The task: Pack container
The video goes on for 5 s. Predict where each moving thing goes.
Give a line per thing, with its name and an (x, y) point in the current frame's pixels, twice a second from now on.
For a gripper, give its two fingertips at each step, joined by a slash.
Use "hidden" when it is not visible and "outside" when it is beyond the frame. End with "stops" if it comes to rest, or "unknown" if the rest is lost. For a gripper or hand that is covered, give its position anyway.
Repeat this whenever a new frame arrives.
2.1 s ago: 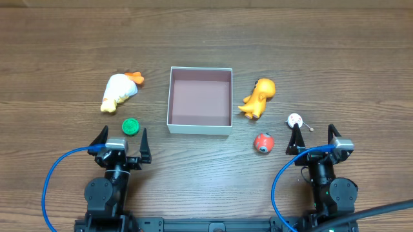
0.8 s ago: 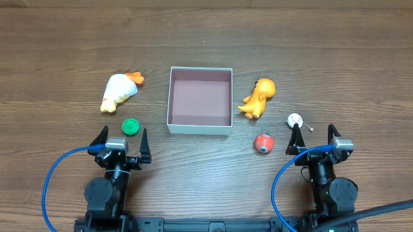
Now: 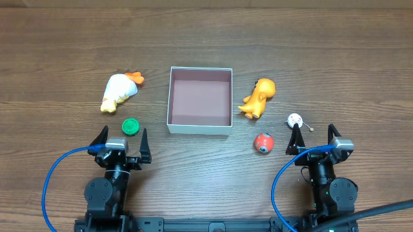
robot's right gripper: (296, 126)/(329, 126) (296, 126)/(329, 126) (296, 126)/(329, 126) (296, 126)/(329, 126) (296, 126)/(329, 126) (296, 126)/(329, 126) (294, 123)/(328, 120) (299, 96)/(336, 98) (287, 104)/(318, 105) (283, 118)/(306, 119) (283, 130)/(306, 132)

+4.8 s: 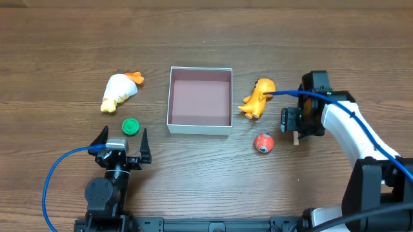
small white rattle drum: (296, 126) (296, 126) (296, 126) (296, 126) (298, 115) (274, 83) (218, 74) (199, 83) (200, 96) (201, 102) (201, 102)
robot's right gripper: (282, 130)/(304, 131) (284, 126)/(304, 127) (284, 135)/(303, 136) (291, 136)/(297, 137) (294, 130)/(298, 130) (278, 88)/(282, 88) (204, 90)/(207, 88) (198, 100)/(201, 99) (203, 108)/(206, 106) (200, 110)/(214, 105) (255, 62)/(279, 64)

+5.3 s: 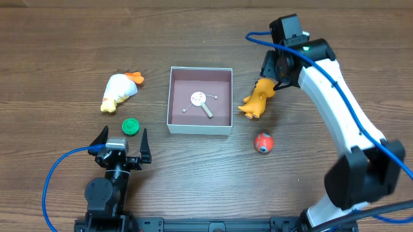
orange toy dinosaur: (259, 98) (259, 98) (262, 103) (241, 94) (212, 82) (217, 90) (221, 95) stops
robot's right gripper: (267, 73)/(288, 78) (250, 97)/(270, 102) (263, 106)/(264, 106) (253, 74)/(254, 75) (211, 84)/(212, 83) (210, 98)/(213, 97) (223, 89)/(227, 89) (216, 92)/(229, 89) (237, 88)/(258, 86) (246, 103)/(281, 102) (251, 119)/(284, 122)

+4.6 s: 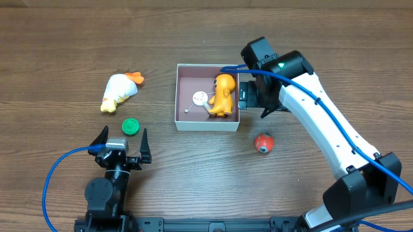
red and grey ball: (264, 143) (264, 143) (264, 143) (264, 143) (265, 145) (267, 146) (277, 153) (288, 152) (289, 142) (287, 136) (284, 123)
robot's right gripper: (248, 106)/(281, 106) (252, 121)/(285, 124) (255, 134)/(286, 139) (257, 139)/(278, 143) (260, 141)/(276, 145) (267, 143)/(271, 144) (277, 118)/(280, 119) (274, 133)/(302, 141) (279, 135)/(307, 142) (275, 133)/(292, 137) (284, 132)/(290, 133)

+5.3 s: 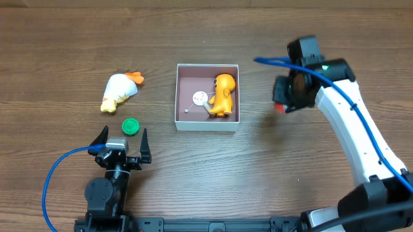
red and grey ball: (283, 103) (240, 98) (225, 108) (223, 111) (221, 113) (220, 113) (219, 114) stops
robot's right gripper: (277, 99)/(284, 100) (228, 96)/(234, 94) (220, 107)/(225, 104) (217, 114)/(230, 109) (212, 111)/(232, 104) (222, 106)/(222, 106) (218, 116)/(218, 116) (220, 122)/(220, 122) (213, 99)/(221, 96) (255, 75)/(288, 76) (282, 73)/(315, 78)

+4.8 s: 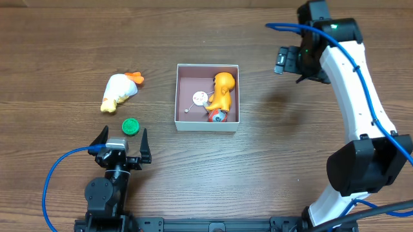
white plush duck: (121, 90) (121, 90) (121, 90) (121, 90) (121, 90) (121, 90) (121, 90) (121, 92) (137, 52) (208, 66) (209, 82)
robot's left gripper: (109, 127)/(144, 129) (109, 126)/(144, 129) (88, 114)/(131, 119) (98, 65)/(136, 74) (107, 80)/(138, 86) (103, 80)/(132, 84) (116, 85)/(127, 86) (120, 87)/(123, 88) (131, 46)/(133, 46) (205, 58)/(206, 58) (204, 77)/(205, 77)

